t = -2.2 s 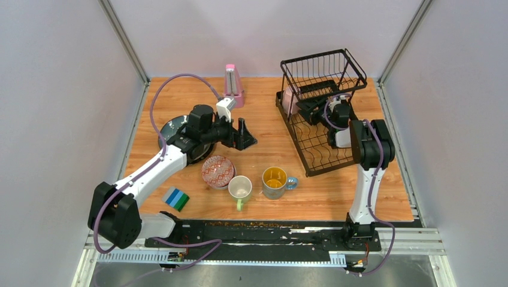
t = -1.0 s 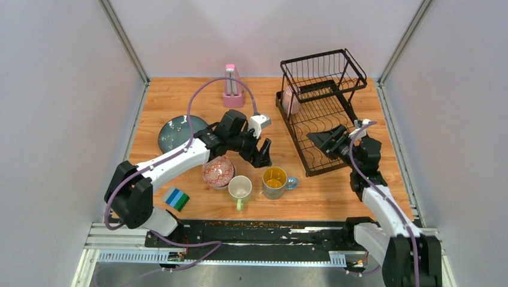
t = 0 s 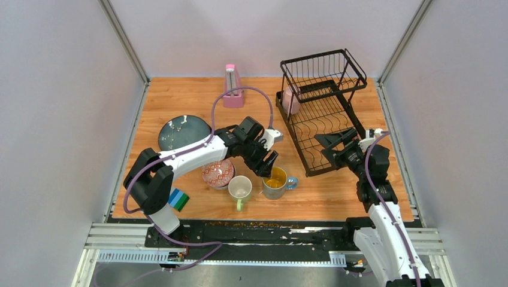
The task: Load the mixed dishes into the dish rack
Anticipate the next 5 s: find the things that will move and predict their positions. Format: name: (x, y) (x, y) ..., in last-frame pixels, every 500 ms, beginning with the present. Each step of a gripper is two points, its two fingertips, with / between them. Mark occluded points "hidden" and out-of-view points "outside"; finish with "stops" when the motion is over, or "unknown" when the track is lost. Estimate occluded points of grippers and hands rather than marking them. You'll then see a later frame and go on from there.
blue mug with yellow interior: (276, 182) (275, 182) (275, 182) (274, 181) (272, 180) (269, 171) (264, 158) (261, 152) (261, 147) stops
robot's left gripper: (261, 167)/(271, 177) (263, 165)/(271, 173) (267, 168)/(271, 172) (266, 166)/(269, 170) (268, 169)/(268, 169) (261, 164)/(261, 164) (258, 147)/(258, 147) (253, 144)/(253, 144) (251, 136)/(251, 136) stops
robot's right gripper: (315, 135)/(321, 149) (316, 135)/(319, 152) (311, 139)/(314, 156) (311, 139)/(315, 155) (311, 141)/(315, 157) (312, 141)/(315, 157) (310, 140)/(313, 155) (301, 137)/(302, 153) (287, 143)/(287, 160) (281, 142)/(281, 154) (277, 144)/(277, 150)

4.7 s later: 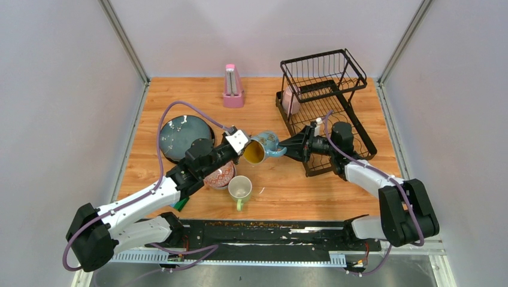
blue mug with yellow interior: (262, 147) (262, 146) (261, 146) (261, 144) (265, 145) (275, 155) (278, 155) (278, 151) (279, 149) (278, 149) (268, 142)
robot's left gripper: (253, 138)/(253, 138) (253, 137)/(253, 137) (250, 137)/(250, 137) (248, 135)/(254, 141) (250, 137)/(259, 148) (255, 144)/(264, 155) (261, 146)/(270, 156) (259, 145)/(269, 152) (265, 144)/(271, 148) (266, 145)/(266, 145) (255, 138)/(255, 138)
robot's right gripper: (278, 144)/(278, 150) (277, 142)/(277, 148) (274, 141)/(274, 150) (274, 142)/(274, 146) (275, 138)/(275, 142) (276, 139)/(275, 141) (276, 137)/(276, 139) (276, 133)/(275, 135) (276, 130)/(276, 132) (276, 131)/(276, 133) (275, 139)/(276, 147)

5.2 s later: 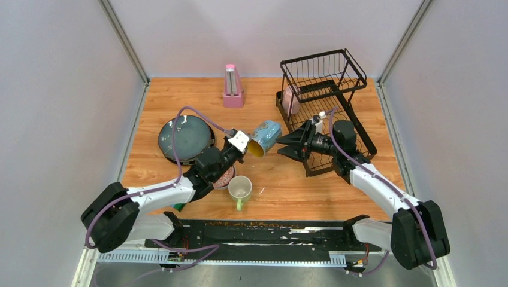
blue mug with yellow interior: (264, 138) (258, 129) (255, 130) (259, 141) (261, 138) (268, 140) (275, 144) (276, 145) (277, 144) (276, 144) (289, 142)
robot's left gripper: (252, 135)/(252, 135) (240, 126)/(240, 126) (248, 128)/(248, 128) (241, 130)/(241, 130) (246, 133)/(246, 133) (254, 133)/(254, 133) (261, 135)/(261, 135) (263, 136)/(263, 136) (263, 133)/(265, 137) (259, 132)/(269, 148) (254, 134)/(269, 152)
robot's right gripper: (276, 140)/(277, 149) (288, 136)/(290, 142) (290, 131)/(293, 137) (284, 122)/(286, 138) (280, 126)/(283, 147) (278, 125)/(282, 146) (276, 126)/(279, 147) (276, 129)/(279, 147) (277, 128)/(280, 145) (277, 130)/(281, 146) (283, 127)/(288, 141)

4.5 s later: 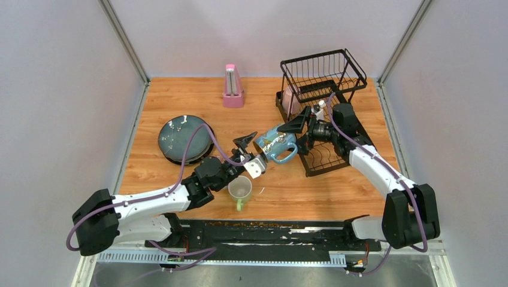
blue mug with yellow interior: (276, 144) (290, 142) (303, 140) (316, 138) (326, 142) (328, 142) (327, 140) (326, 139) (328, 139) (330, 135) (333, 130)
robot's left gripper: (258, 133)/(269, 148) (254, 134)/(269, 152) (252, 134)/(269, 153) (245, 124)/(264, 140) (242, 127)/(261, 139) (241, 129)/(260, 141) stops
robot's right gripper: (277, 130)/(281, 146) (284, 126)/(289, 141) (295, 128)/(304, 141) (317, 124)/(334, 134) (323, 130)/(345, 136) (322, 127)/(343, 131) (321, 127)/(342, 130) (320, 127)/(343, 131) (321, 123)/(344, 127) (323, 133)/(343, 140) (326, 138)/(338, 143)

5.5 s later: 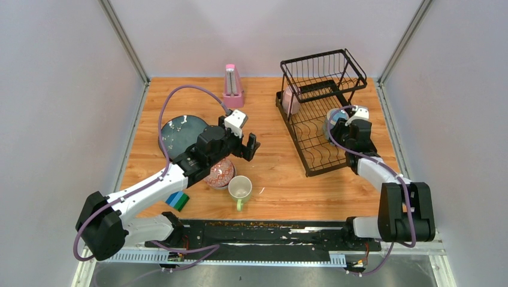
blue mug with yellow interior: (336, 124) (336, 116) (335, 111) (334, 104) (334, 105) (334, 105) (332, 97) stops
robot's left gripper: (240, 131)/(259, 143) (240, 132)/(259, 143) (240, 132)/(259, 143) (240, 132)/(259, 143) (240, 132)/(259, 143) (240, 132)/(259, 144) (240, 133)/(259, 144) (238, 138)/(257, 149) (240, 145)/(256, 160) (245, 170)/(255, 186) (244, 178)/(253, 193)
robot's right gripper: (330, 131)/(338, 133) (333, 125)/(341, 125) (331, 121)/(342, 120) (329, 110)/(345, 110) (335, 110)/(346, 111) (336, 122)/(343, 125) (337, 111)/(342, 114) (335, 107)/(342, 112) (334, 113)/(342, 117) (331, 124)/(341, 130) (327, 135)/(334, 145)

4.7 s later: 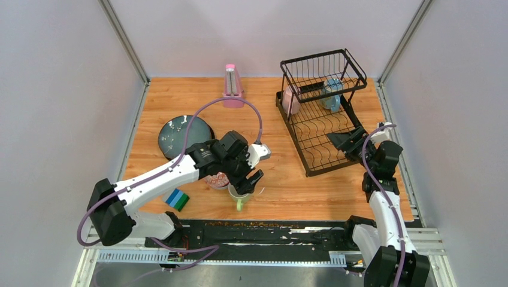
light green mug: (240, 189) (240, 189) (241, 188) (247, 181) (256, 175) (256, 175) (256, 171) (256, 161) (258, 150) (260, 139) (263, 134)
robot's left gripper: (244, 176)/(253, 192) (245, 180)/(253, 195) (248, 189)/(253, 196) (257, 186)/(258, 188) (265, 178)/(269, 184) (266, 180)/(267, 181) (266, 175)/(267, 177) (262, 158)/(263, 159) (253, 138)/(254, 139) (257, 133)/(257, 133) (261, 135)/(261, 136)
robot's right gripper: (328, 134)/(337, 141) (326, 136)/(333, 146) (326, 137)/(332, 147) (325, 138)/(331, 149) (324, 139)/(330, 150) (324, 140)/(330, 152) (324, 139)/(330, 151) (328, 132)/(336, 143) (319, 136)/(322, 142) (307, 139)/(308, 141) (290, 141)/(291, 140)

